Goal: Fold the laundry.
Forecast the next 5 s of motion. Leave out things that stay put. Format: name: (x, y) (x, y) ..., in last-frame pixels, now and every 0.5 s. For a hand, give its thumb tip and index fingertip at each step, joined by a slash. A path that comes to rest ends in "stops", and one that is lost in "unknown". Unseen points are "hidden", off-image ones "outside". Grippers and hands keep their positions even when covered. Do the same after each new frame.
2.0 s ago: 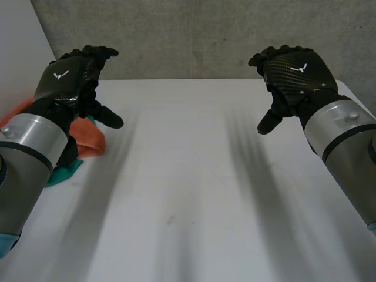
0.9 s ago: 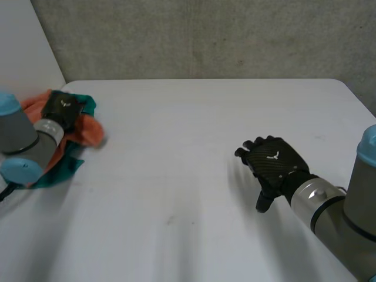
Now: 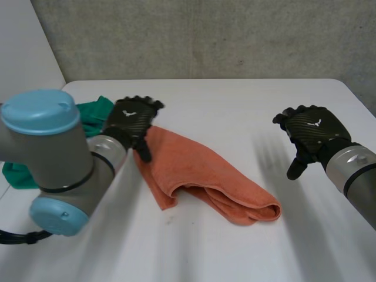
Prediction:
orange towel: (199, 175) (199, 175) (199, 175) (200, 175) (219, 152) (232, 148) (222, 127) (219, 132) (212, 138) (198, 131) (180, 124)
left robot hand: (147, 160)/(163, 106) (170, 196)/(179, 149) (180, 195)/(187, 164) (177, 203)/(189, 164) (156, 107)/(161, 94) (160, 102)/(165, 88) (147, 107)/(154, 90) (139, 114)/(146, 94) (133, 106)/(140, 86) (127, 89)/(133, 66) (123, 55)/(128, 30)
right robot hand: (291, 177)/(274, 121) (269, 218)/(254, 166) (267, 224)/(253, 177) (271, 203)/(263, 186) (301, 116)/(292, 102) (290, 94)/(282, 83) (277, 111)/(267, 99) (278, 147)/(263, 112) (293, 172)/(276, 132) (288, 177)/(272, 151) (266, 184)/(254, 157)

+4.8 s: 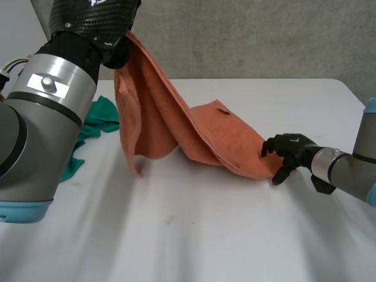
orange towel: (186, 122) (172, 126) (176, 106) (189, 83) (202, 61) (209, 66) (205, 114) (203, 142) (204, 142) (205, 142) (214, 96)
left robot hand: (123, 59)/(129, 34) (122, 49)/(128, 23) (94, 47)/(100, 22) (96, 51)/(103, 27) (99, 55)/(105, 33) (101, 82)/(108, 62) (102, 144)/(109, 124) (101, 181)/(109, 162) (98, 180)/(108, 161) (95, 178)/(106, 160) outside
right robot hand: (276, 182)/(263, 155) (252, 187)/(240, 160) (334, 103)/(325, 91) (328, 79)/(320, 66) (321, 55)/(314, 40) (317, 69)/(309, 53) (314, 139)/(305, 125) (315, 180)/(306, 168) (324, 178)/(315, 167) (333, 176)/(323, 166) outside

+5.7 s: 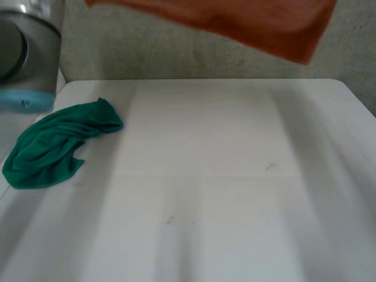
orange towel: (229, 15) (210, 137) (216, 188) (218, 179) (218, 172) (219, 162) (225, 145) (223, 134) (207, 133) (204, 162) (212, 177)
left robot hand: outside (114, 170)/(124, 153) (95, 238)/(110, 219) (112, 180)/(123, 164) (103, 167)/(116, 150) (98, 149)/(111, 131) (109, 115)/(118, 99) (115, 112)/(123, 96) (115, 157)/(124, 140) (94, 211)/(108, 193) (102, 187)/(114, 172)
right robot hand: outside (317, 161)/(304, 146) (364, 222)/(348, 210) (341, 178)/(331, 166) (360, 162)/(353, 151) (371, 142)/(366, 130) (349, 104)/(341, 91) (330, 99)/(320, 86) (317, 146)/(306, 131) (347, 191)/(333, 177) (343, 185)/(329, 171)

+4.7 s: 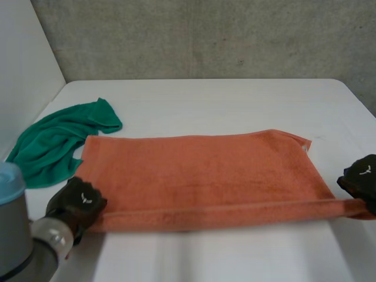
orange towel: (206, 182) (212, 143) (202, 36) (200, 128) (202, 152) (205, 175) (201, 169) (194, 144) (193, 130) (221, 162) (212, 60)
left robot hand: (81, 234)/(98, 216) (109, 171)/(119, 157) outside (121, 156)/(128, 139) (104, 180)/(113, 161) (87, 204)/(97, 183) (60, 182)/(68, 161) (27, 128)/(30, 109) (15, 92)/(16, 75) (89, 127)/(98, 112) (85, 53)/(90, 36)
right robot hand: (370, 209)/(355, 196) (334, 177)/(320, 163) outside (307, 144)/(297, 128) (326, 166)/(315, 150) (344, 188)/(332, 173) outside outside outside (347, 126)/(337, 115) (342, 41)/(338, 23)

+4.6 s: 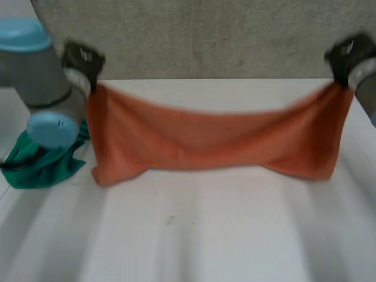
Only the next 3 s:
orange towel: (215, 140) (211, 40) (199, 136) (206, 150) (211, 153) stops
left robot hand: (92, 88)/(99, 74) (83, 45)/(88, 26) (68, 172)/(78, 154) (80, 156)/(89, 141) (94, 130)/(99, 119) (110, 124)/(115, 103) (106, 175)/(116, 132)
right robot hand: (341, 84)/(333, 71) (342, 31)/(339, 11) (340, 150)/(326, 136) (335, 150)/(322, 136) (321, 137)/(312, 124) (322, 123)/(313, 86) (324, 178)/(314, 151)

